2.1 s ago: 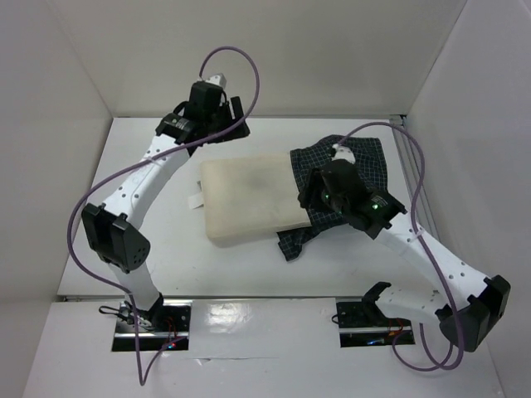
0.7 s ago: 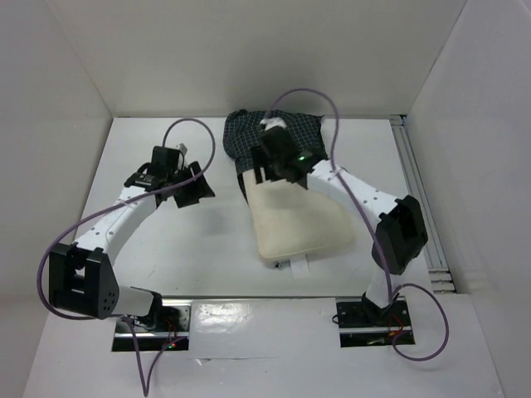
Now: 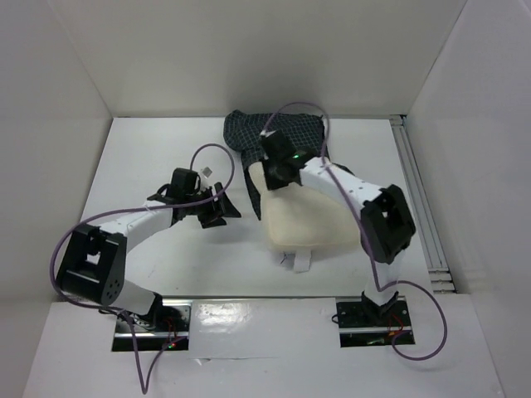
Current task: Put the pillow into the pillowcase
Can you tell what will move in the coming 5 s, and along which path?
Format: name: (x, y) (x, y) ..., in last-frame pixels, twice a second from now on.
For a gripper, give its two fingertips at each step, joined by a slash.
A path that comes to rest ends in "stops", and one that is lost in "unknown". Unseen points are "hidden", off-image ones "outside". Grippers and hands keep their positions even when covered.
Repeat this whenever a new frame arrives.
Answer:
cream pillow: (302, 206) (305, 200) (304, 195) (294, 188) (293, 180) (275, 175) (267, 188) (266, 194) (266, 194) (262, 194) (257, 190)
dark checked pillowcase: (279, 150) (277, 148) (275, 146) (270, 141) (243, 151) (211, 144) (190, 159) (183, 167) stops
robot's left gripper: (226, 223)/(240, 215) (248, 218)/(261, 211) (258, 193)/(264, 191) (265, 185)/(265, 185) (255, 192)/(255, 192) (253, 150)/(253, 150) (222, 188)/(230, 187) (214, 160)/(228, 157) (222, 159)/(240, 160) (224, 152)/(233, 153) (220, 153)/(220, 153)
robot's right gripper: (271, 185)/(271, 185) (279, 170)/(279, 170) (278, 171)/(278, 171) (270, 158)/(270, 158) (258, 152)/(258, 152) (257, 114)/(257, 114) (229, 194)/(234, 193) (273, 157)/(296, 159) (310, 200)/(326, 215) (296, 199)/(309, 211) (291, 194)/(298, 200)

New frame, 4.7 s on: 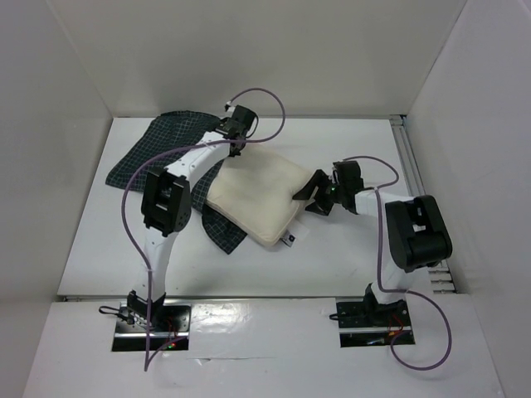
cream pillow: (260, 193) (255, 187) (244, 189) (228, 215) (221, 214) (222, 212) (202, 194) (196, 192) (195, 193) (194, 193) (197, 196)
dark checked pillowcase: (178, 167) (185, 170) (166, 158) (181, 170) (170, 168) (169, 168) (165, 168) (161, 166) (159, 165) (157, 165) (162, 163)
robot's left gripper: (221, 152)/(221, 152) (235, 151)/(235, 151) (242, 145)/(242, 145) (242, 160)/(247, 160) (226, 174)/(249, 174) (252, 200)/(254, 201) (211, 158)/(211, 158) (208, 162)/(208, 162) (206, 164)/(206, 164) (205, 163)/(205, 163) (202, 163)/(202, 163)
robot's right gripper: (293, 197)/(305, 208) (288, 187)/(288, 187) (281, 166)/(281, 166) (265, 229)/(265, 229) (279, 202)/(299, 202) (306, 185)/(326, 192) (263, 183)/(281, 185) (239, 164)/(254, 167) (226, 153)/(241, 155) (218, 162)/(236, 161) (228, 165)/(228, 165)

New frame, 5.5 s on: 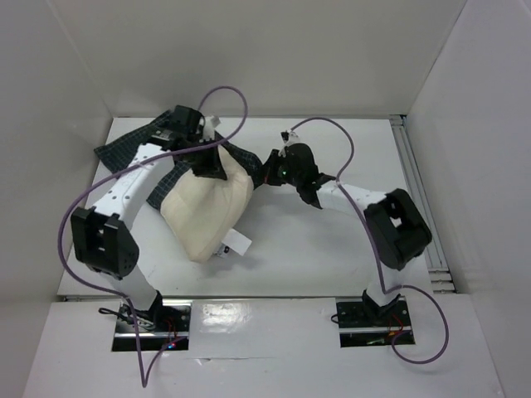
cream pillow: (207, 201) (221, 218) (222, 220) (218, 199) (219, 176) (247, 202) (265, 216) (267, 216) (263, 208) (252, 192) (233, 163)
dark checked pillowcase: (174, 160) (192, 158) (195, 158) (209, 159) (223, 171) (229, 185) (231, 192) (221, 183) (220, 176) (205, 174) (164, 184)
robot's left gripper: (224, 177)/(224, 177) (233, 187)/(257, 191) (233, 183)/(254, 180) (246, 182)/(246, 182) (231, 130)/(231, 130) (257, 170)/(263, 168) (229, 152)/(236, 151) (194, 241)/(213, 232) (217, 243)/(217, 243) (226, 200)/(226, 200) (228, 209)/(228, 209)
robot's right gripper: (256, 174)/(256, 174) (262, 194)/(262, 194) (263, 197)/(263, 197) (261, 201)/(261, 201) (252, 206)/(252, 206) (297, 218)/(297, 218) (305, 202)/(328, 203) (238, 238)/(256, 221) (240, 223)/(245, 219) (233, 168)/(233, 168) (219, 178)/(219, 178)

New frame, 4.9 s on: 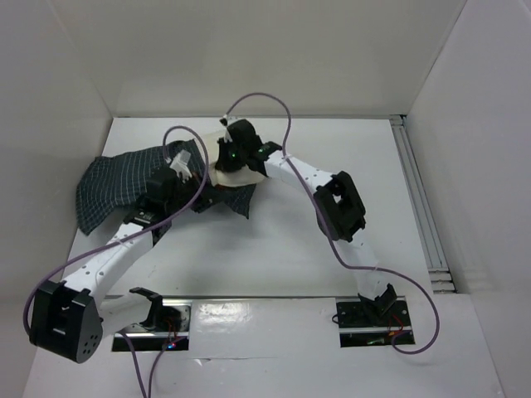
cream pillow: (230, 160) (242, 175) (244, 182) (244, 182) (243, 182) (246, 167) (242, 172) (236, 179) (232, 183) (222, 171) (207, 171)
dark checked pillowcase: (158, 183) (187, 186) (179, 188) (179, 188) (178, 188) (211, 183) (215, 178) (216, 173) (217, 170) (216, 165) (180, 165)
robot's left gripper: (229, 195)/(229, 195) (212, 185)/(218, 181) (208, 175)/(222, 170) (209, 174)/(226, 173) (214, 173)/(214, 173) (238, 151)/(238, 151) (247, 160)/(249, 160) (180, 192)/(198, 183) (190, 233)/(200, 224) (203, 223)/(203, 223) (217, 203)/(217, 203)
robot's right gripper: (218, 166)/(218, 166) (235, 186)/(235, 186) (235, 178)/(258, 174) (272, 177)/(291, 184) (270, 183)/(270, 183) (255, 158)/(255, 158) (239, 206)/(239, 206) (247, 201)/(247, 201) (244, 193)/(244, 193) (239, 184)/(239, 184) (208, 156)/(208, 156)

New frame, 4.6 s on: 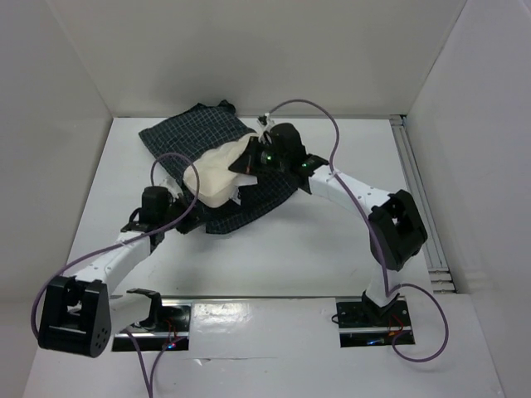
cream pillow: (220, 168) (204, 172) (199, 190) (203, 205) (198, 200) (193, 196) (190, 196) (189, 196) (198, 188) (213, 181) (225, 190)
dark checked pillowcase: (216, 164) (169, 166) (153, 191) (155, 204) (156, 201) (157, 199) (157, 199) (155, 196) (167, 185) (192, 169) (209, 163)
robot's left gripper: (210, 218)/(210, 218) (216, 214)/(216, 214) (208, 191)/(215, 188) (196, 185)/(212, 179) (220, 187)/(247, 189) (221, 187)/(221, 187) (203, 176)/(203, 176) (202, 176)/(202, 176) (200, 176)/(200, 176) (234, 163)/(234, 163) (229, 183)/(247, 183)
robot's right gripper: (229, 168)/(229, 168) (217, 178)/(217, 178) (224, 193)/(224, 193) (233, 207)/(251, 206) (292, 174)/(311, 179) (271, 191)/(289, 195) (234, 190)/(250, 194) (218, 185)/(227, 185) (235, 183)/(235, 183) (264, 145)/(264, 145) (282, 192)/(282, 192)

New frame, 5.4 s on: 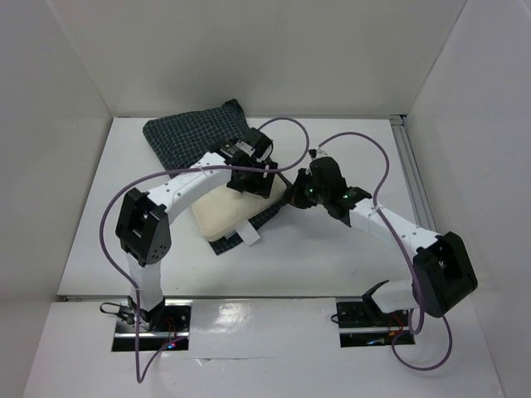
cream pillow: (234, 198) (242, 187) (256, 182) (260, 186) (262, 189) (263, 187) (269, 181) (270, 180) (273, 177) stops
dark checked pillowcase: (215, 164) (224, 164) (250, 158) (254, 162) (256, 164) stops
robot's left gripper: (242, 191)/(265, 196) (257, 181)/(257, 181) (261, 164)/(261, 164) (248, 170)/(267, 167) (172, 206)/(187, 195) (200, 224)/(215, 216) (217, 223)/(233, 216) (225, 212)/(225, 212) (222, 222)/(222, 222) (208, 212)/(229, 206) (237, 207)/(237, 207)
robot's right gripper: (285, 196)/(285, 196) (291, 195)/(291, 195) (305, 190)/(305, 190) (314, 192)/(340, 201) (223, 205)/(249, 193) (243, 189)/(243, 189) (247, 179)/(247, 179) (249, 178)/(249, 178) (254, 170)/(254, 170) (254, 169)/(254, 169) (253, 166)/(253, 166)

